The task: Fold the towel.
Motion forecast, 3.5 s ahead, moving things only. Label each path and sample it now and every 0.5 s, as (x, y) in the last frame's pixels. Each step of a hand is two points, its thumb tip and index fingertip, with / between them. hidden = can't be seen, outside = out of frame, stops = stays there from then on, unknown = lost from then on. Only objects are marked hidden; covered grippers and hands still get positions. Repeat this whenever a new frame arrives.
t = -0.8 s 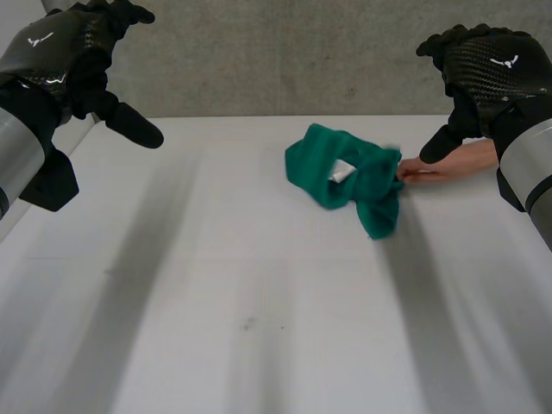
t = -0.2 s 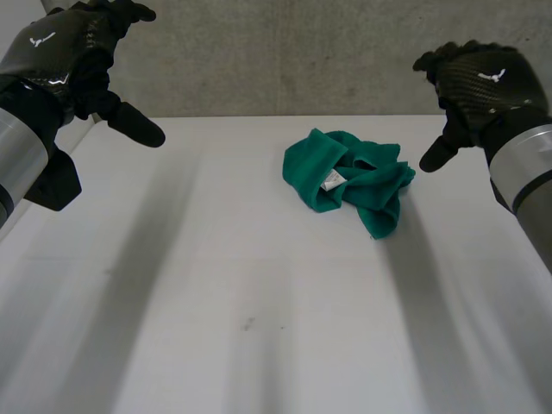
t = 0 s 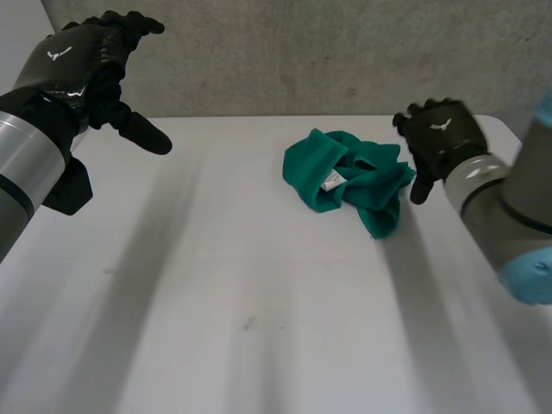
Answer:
green towel: (349, 177) (373, 145) (344, 131) (319, 135) (288, 165) (289, 241) (304, 279) (301, 279)
left robot hand: (167, 148)/(162, 28) (178, 155)/(174, 48) (212, 206)/(229, 130) (268, 227)/(288, 185) (242, 197)/(252, 167) (234, 244)/(247, 183) (225, 281)/(241, 215) (182, 274)/(196, 236)
right robot hand: (417, 201)/(395, 123) (409, 93)/(396, 55) outside outside (434, 158)/(448, 123) (436, 192)/(443, 130) (403, 258)/(397, 187) (345, 328)/(326, 277)

